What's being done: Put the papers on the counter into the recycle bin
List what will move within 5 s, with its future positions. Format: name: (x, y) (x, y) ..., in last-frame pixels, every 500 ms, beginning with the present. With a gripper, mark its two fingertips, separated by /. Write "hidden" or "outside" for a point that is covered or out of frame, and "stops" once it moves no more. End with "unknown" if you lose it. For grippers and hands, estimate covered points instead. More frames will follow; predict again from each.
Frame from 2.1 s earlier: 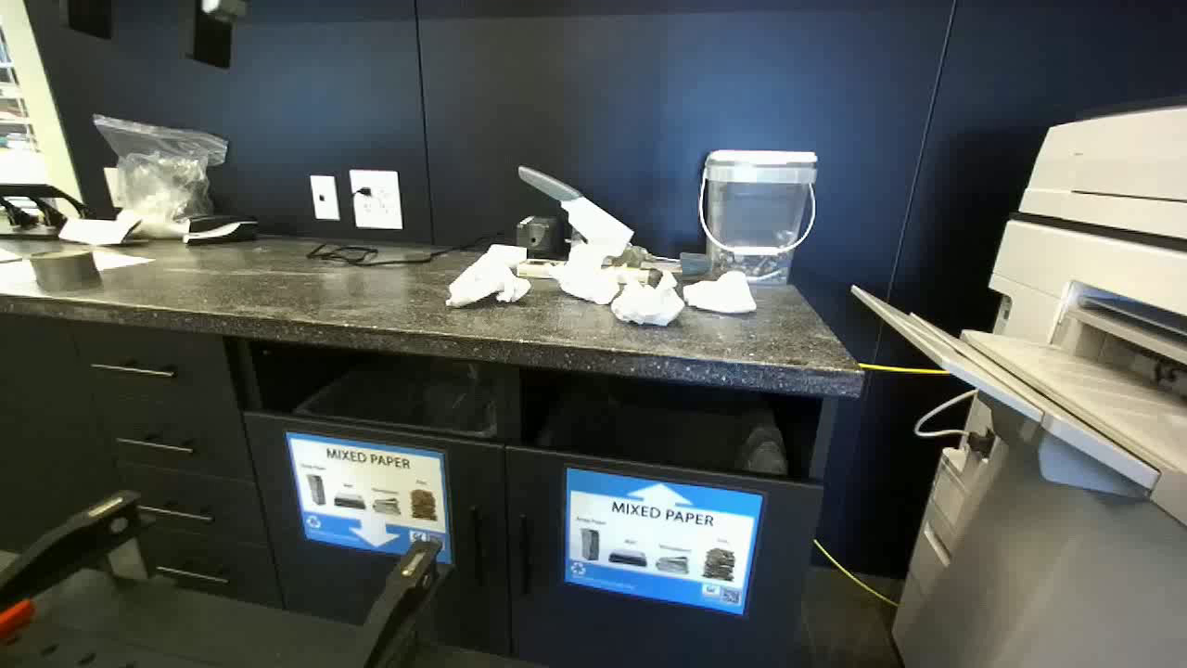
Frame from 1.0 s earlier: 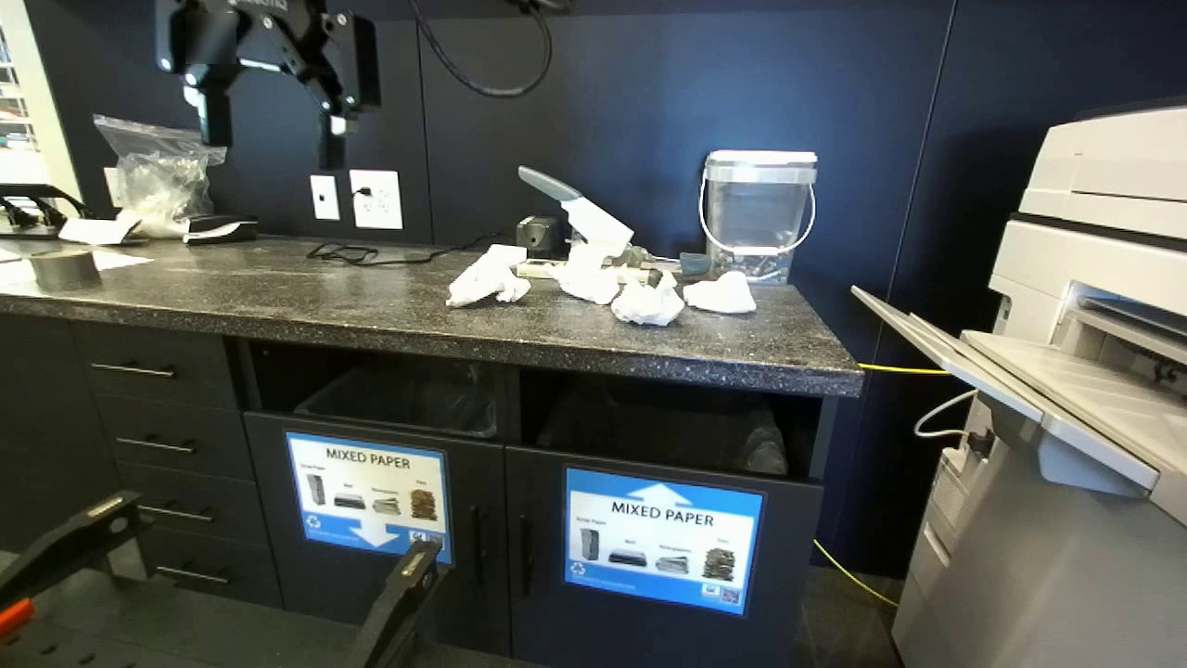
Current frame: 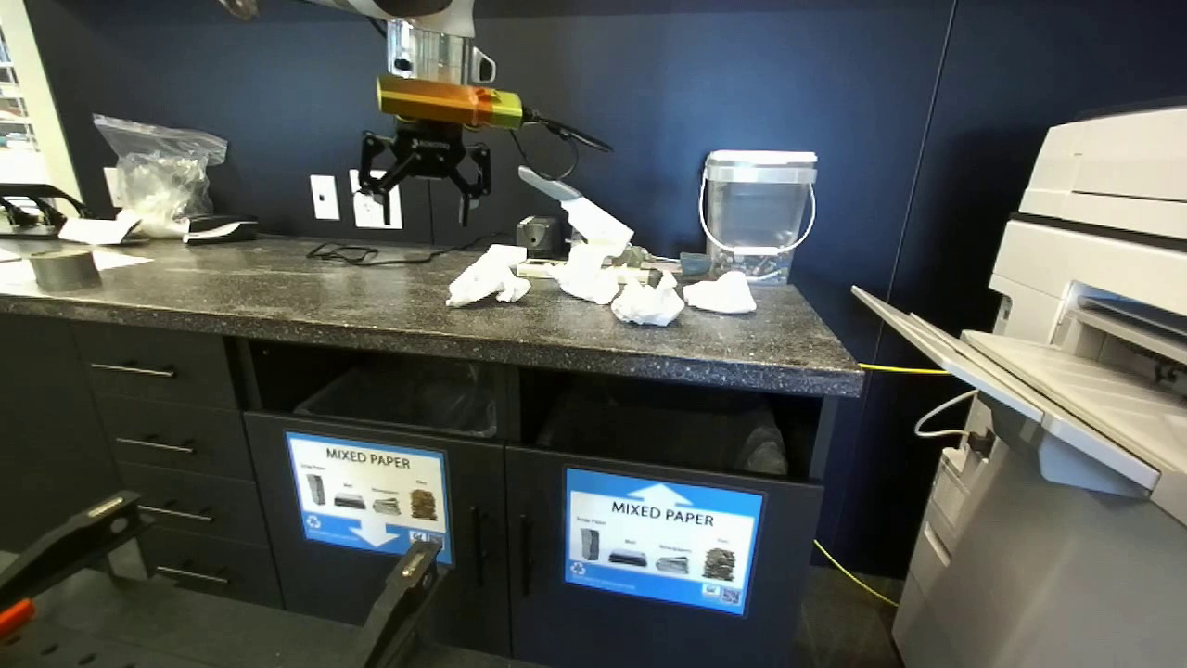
crumpled white paper: (488, 276) (488, 276) (488, 276) (488, 276) (489, 278) (490, 282) (492, 286) (492, 290) (520, 307) (551, 328) (551, 343)
crumpled white paper: (588, 275) (588, 275) (588, 275) (588, 275) (588, 275) (588, 275) (588, 275) (588, 275) (600, 278) (612, 281) (614, 282)
gripper: (463, 224)/(393, 223) (479, 243)/(420, 244) (493, 265)/(440, 267) (504, 267)/(455, 272) (511, 274)/(463, 280) (512, 283)/(470, 289) (499, 293)/(483, 295) (491, 301)/(486, 301) (520, 315)/(514, 315) (563, 335)/(556, 335) (551, 345)/(544, 345)

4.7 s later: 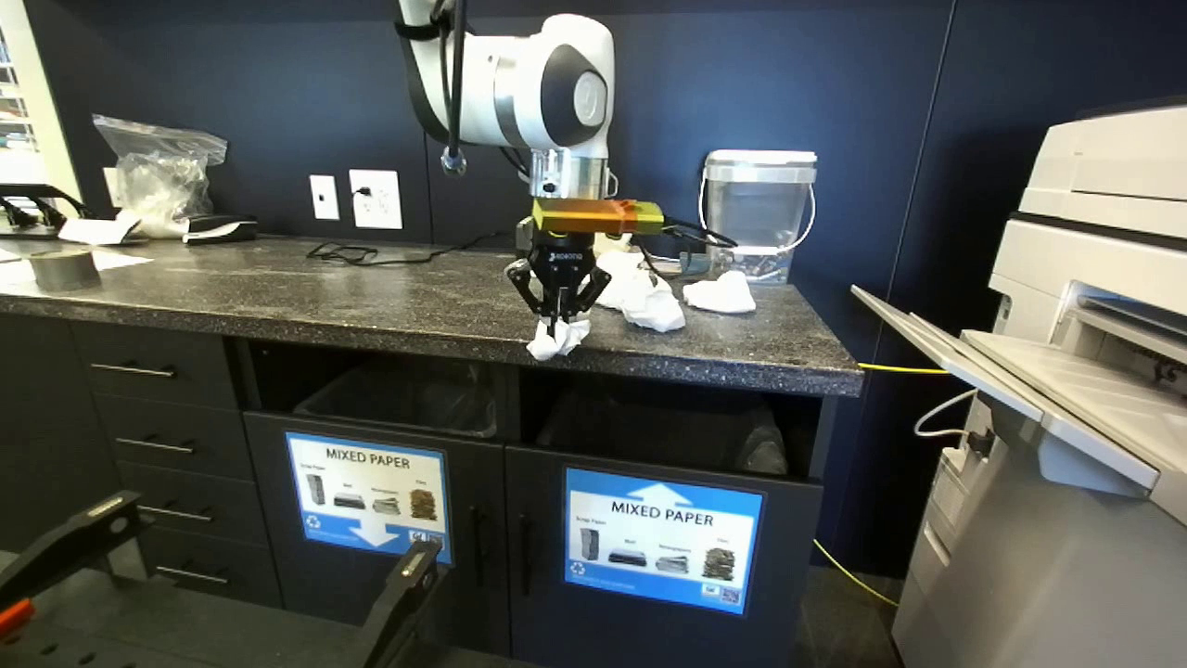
crumpled white paper: (558, 336) (544, 349) (534, 365) (528, 385) (527, 421) (545, 451) hidden hidden hidden hidden hidden
gripper: (562, 341)/(555, 342) (547, 349)/(539, 349) (542, 365)/(534, 365) (535, 383)/(526, 383) (537, 412)/(529, 412) (554, 454)/(546, 453) (575, 431)/(569, 431) (578, 427)/(572, 426) stops

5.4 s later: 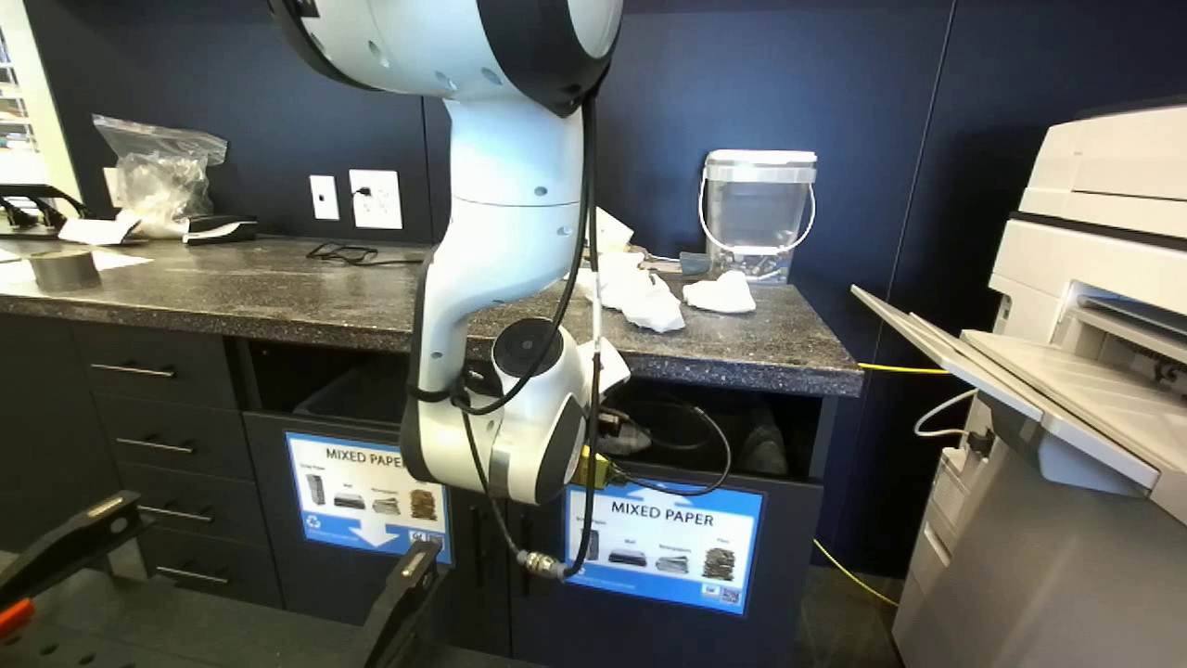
gripper: (600, 430)/(563, 424) (616, 435)/(564, 427) (623, 439)/(567, 432) (606, 430)/(546, 428) (613, 397)/(548, 405) (647, 290)/(585, 312) (668, 249)/(615, 278) (666, 274)/(622, 301) (677, 296)/(638, 321) (680, 302)/(643, 327) (673, 313)/(654, 328)

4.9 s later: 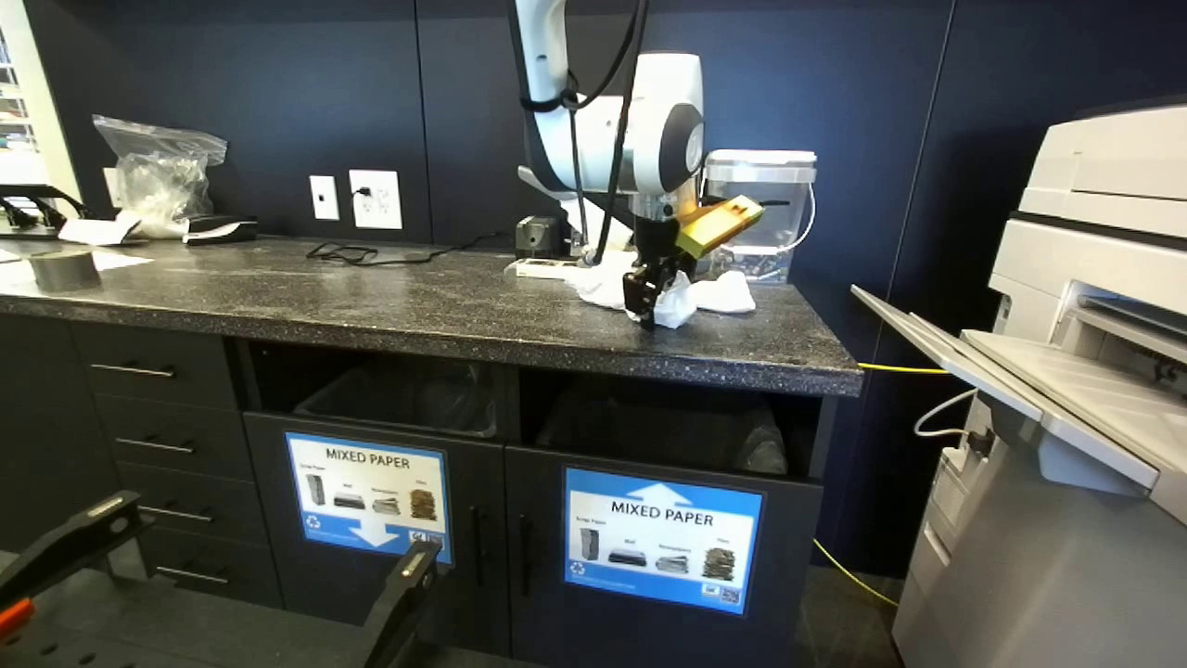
crumpled white paper: (662, 301) (664, 302) (669, 310) (671, 329) (664, 355) (636, 387) (615, 420) hidden hidden hidden hidden
gripper: (675, 311)/(651, 329) (668, 323)/(663, 327) (666, 335)/(663, 337) (678, 353)/(674, 354) (662, 380)/(656, 380) (633, 413)/(626, 413) (610, 433)/(602, 432) (598, 448)/(591, 447) (595, 458)/(588, 457) (617, 440)/(609, 438) (622, 434)/(615, 432)

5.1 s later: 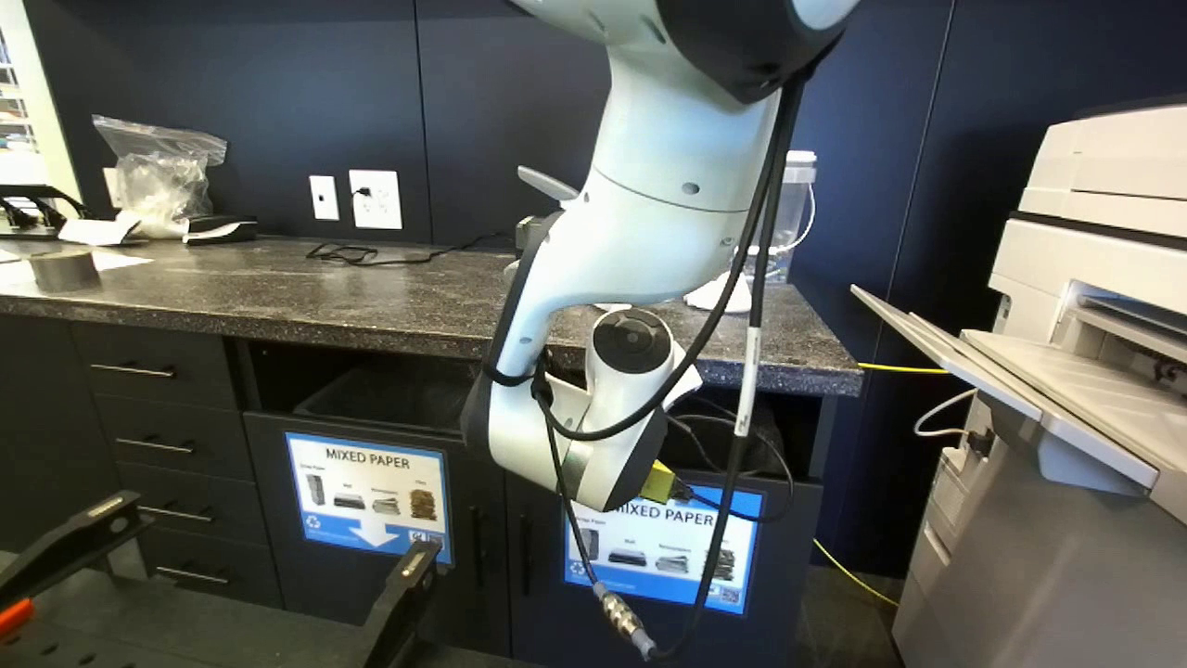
gripper: (623, 435)/(616, 433) (624, 438)/(618, 436) (625, 436)/(619, 434) (637, 445)/(608, 436) (650, 451)/(597, 435) (680, 456)/(626, 443) (659, 451)/(605, 441) (634, 436)/(579, 430) (654, 445)/(596, 443) (644, 449)/(582, 455) (644, 421)/(577, 439)

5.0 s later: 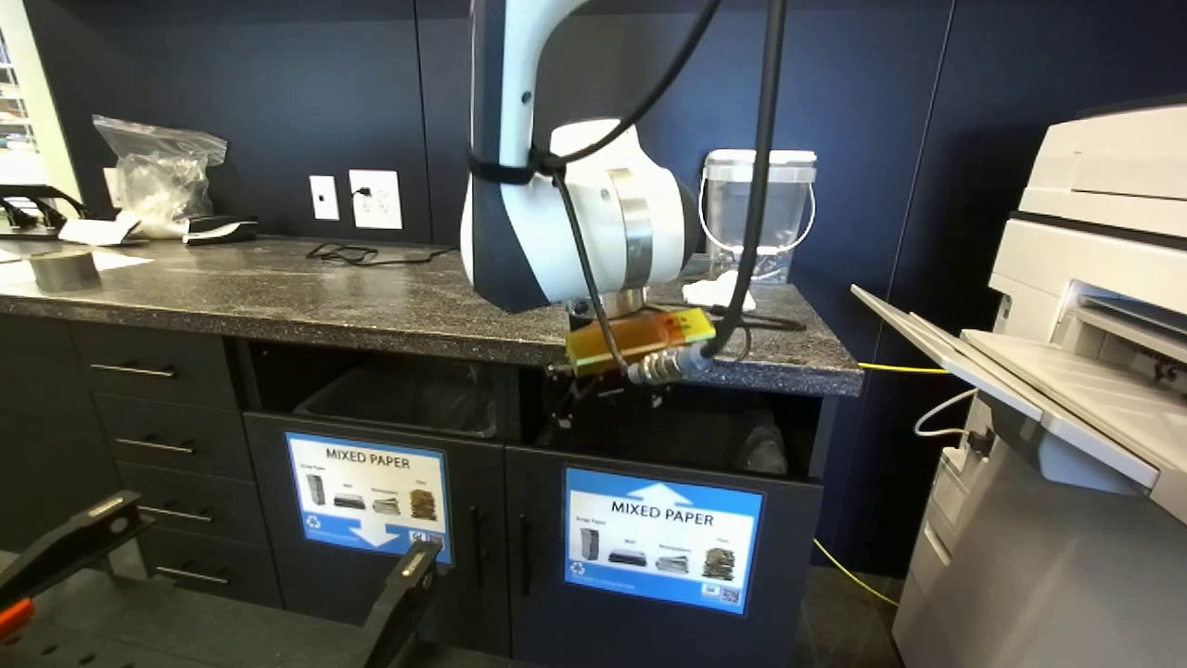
gripper: (644, 421)/(577, 439) (678, 318)/(615, 341) (713, 261)/(653, 285) (745, 265)/(685, 277) (777, 274)/(717, 275) (770, 276)/(714, 270) (752, 288)/(699, 280) (750, 297)/(698, 291) (747, 305)/(698, 302) (731, 304)/(712, 305) (726, 306)/(722, 307)

